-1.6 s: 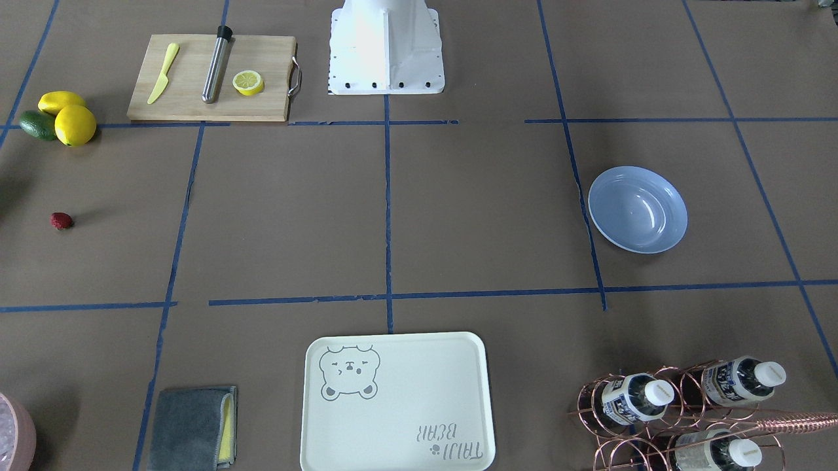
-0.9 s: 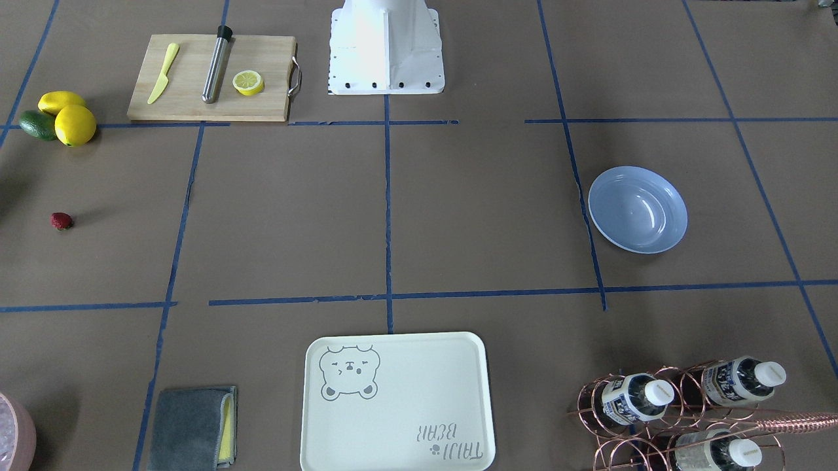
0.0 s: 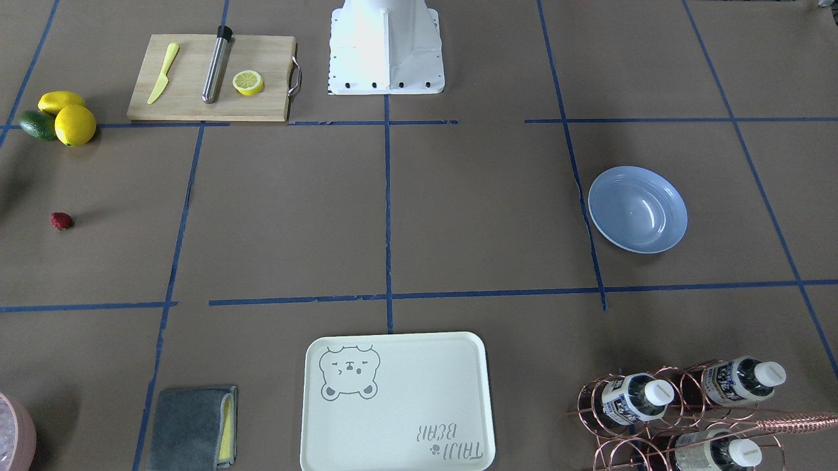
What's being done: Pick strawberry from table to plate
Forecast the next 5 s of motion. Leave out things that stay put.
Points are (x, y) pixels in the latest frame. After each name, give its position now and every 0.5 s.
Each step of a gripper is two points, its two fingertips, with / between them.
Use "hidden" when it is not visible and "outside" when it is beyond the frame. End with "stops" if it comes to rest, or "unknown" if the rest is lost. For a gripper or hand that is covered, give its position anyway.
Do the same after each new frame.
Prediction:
light blue plate: (638, 209) (638, 209) (638, 209) (636, 209) (626, 208) (616, 206) (562, 204) (480, 201) (403, 199) (386, 199) (386, 200)
robot's left gripper: outside outside/(837, 196) (788, 223)/(742, 200) (719, 222)/(685, 209) (682, 219)/(659, 211) (665, 218)/(659, 216) (634, 210)/(632, 209) (515, 219)/(513, 218) (435, 211)/(434, 211) (436, 211)/(425, 207) (509, 226)/(466, 209)

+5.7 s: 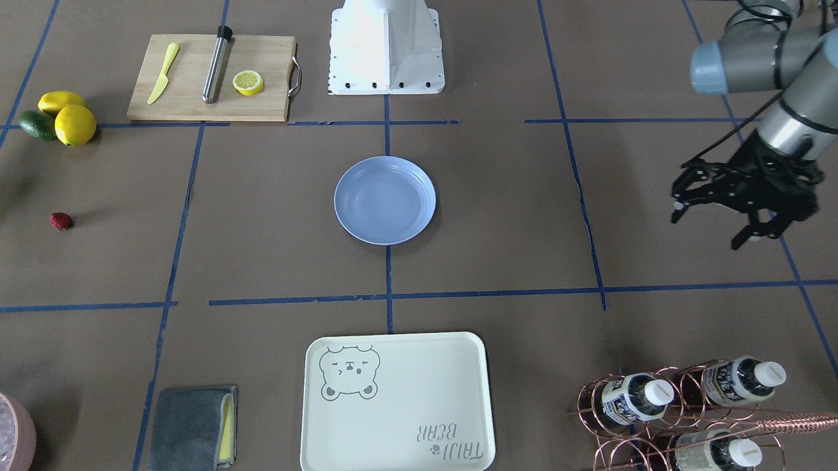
red strawberry: (62, 221) (62, 221) (62, 221) (62, 221) (62, 221) (62, 221) (62, 221) (84, 220) (196, 212) (291, 207) (370, 205)
robot's left gripper: (752, 244)/(695, 221) outside outside outside outside stops
robot's right gripper: outside outside (17, 221)/outside (61, 213)/(5, 227) (77, 209)/(24, 221) (80, 214)/(28, 225) (78, 221)/(36, 231) (80, 223)/(63, 227) (182, 221)/(165, 226) (332, 205)/(314, 207) (391, 211)/(375, 211)

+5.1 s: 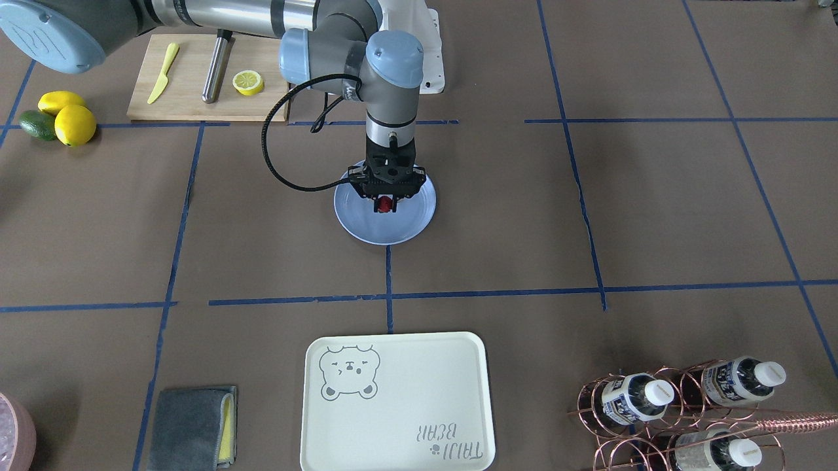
robot's right gripper: (394, 212)/(378, 212) (394, 210)/(379, 210) (407, 210)/(363, 210) (293, 261)/(236, 269) outside outside outside outside outside stops

